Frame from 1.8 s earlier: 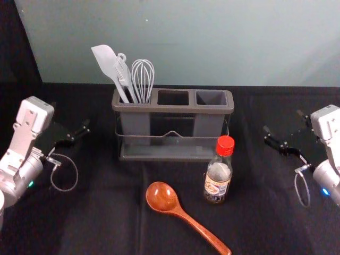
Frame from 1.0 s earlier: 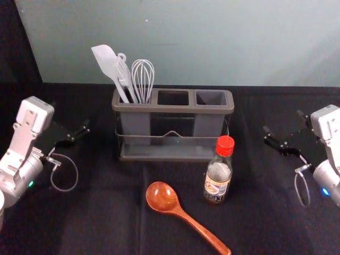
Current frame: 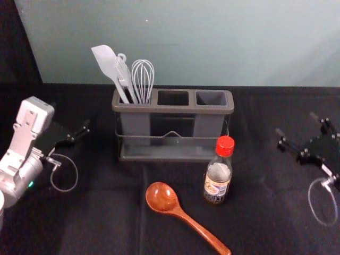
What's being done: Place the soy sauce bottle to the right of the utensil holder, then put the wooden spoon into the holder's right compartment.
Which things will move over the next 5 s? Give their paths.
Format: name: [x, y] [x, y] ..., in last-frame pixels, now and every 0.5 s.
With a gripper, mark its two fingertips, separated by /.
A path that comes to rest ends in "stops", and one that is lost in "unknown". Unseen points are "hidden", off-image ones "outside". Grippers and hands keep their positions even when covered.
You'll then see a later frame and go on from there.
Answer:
soy sauce bottle with red cap: [219, 172] [219, 172] [219, 172] [219, 172] [219, 172] [219, 172] [219, 171] [225, 166] [242, 157] [260, 148] [264, 137]
robot's right gripper: [276, 131]/[309, 116] [272, 168]/[296, 143] [242, 188]/[261, 156] [221, 171]/[242, 143] [210, 160]/[232, 135] [205, 154]/[227, 128] [208, 150]/[223, 132] [212, 146]/[221, 136] [231, 142]/[241, 133] [265, 131]/[276, 123] [258, 110]/[268, 103]

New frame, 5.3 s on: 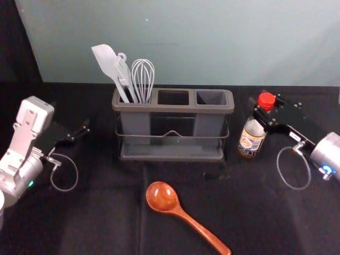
soy sauce bottle with red cap: [256, 127] [253, 123] [250, 124] [248, 126] stops
robot's right gripper: [250, 103]/[261, 96] [249, 98]/[259, 92] [244, 99]/[254, 93] [242, 101]/[252, 95] [238, 103]/[257, 92] [235, 105]/[261, 91] [242, 99]/[269, 83] [253, 110]/[281, 87] [214, 179]/[234, 148] [181, 213]/[197, 180] [158, 213]/[174, 181]

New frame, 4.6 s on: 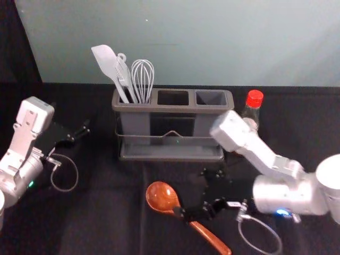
wooden spoon: [184, 215] [184, 215] [184, 215] [184, 215] [184, 215] [184, 215] [184, 206] [189, 166] [202, 102] [209, 46] [205, 32]
robot's right gripper: [176, 213]/[191, 181] [156, 213]/[171, 181] [154, 212]/[169, 182] [151, 212]/[167, 182] [150, 212]/[166, 183] [150, 211]/[165, 183] [150, 208]/[163, 183] [152, 162]/[170, 136] [177, 76]/[204, 49] [181, 26]/outside [178, 9]/outside

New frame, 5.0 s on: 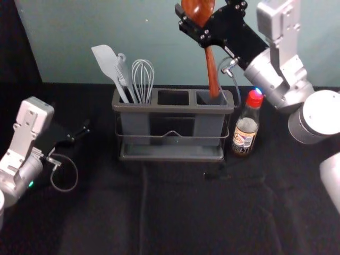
wooden spoon: [205, 32] [201, 36] [198, 39] [203, 53] [207, 67] [208, 79] [208, 88] [204, 91] [201, 95] stops
robot's right gripper: [178, 9]/outside [171, 10]/outside [173, 19]/outside [178, 32]/[206, 9] [185, 47]/[213, 26] [187, 61]/[215, 41] [188, 69]/[215, 49] [187, 73]/[214, 53] [185, 75]/[216, 51] [186, 74]/[217, 50] [196, 67]/[229, 42]

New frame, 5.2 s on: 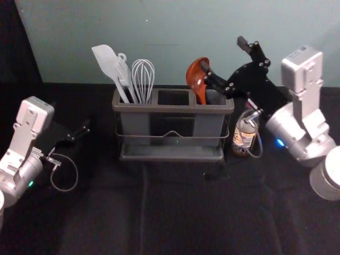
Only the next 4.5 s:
robot's right gripper: [204, 66]/[238, 42] [244, 87]/[280, 66] [268, 135]/[304, 116] [264, 156]/[297, 141] [256, 145]/[289, 132] [254, 138]/[287, 126] stops

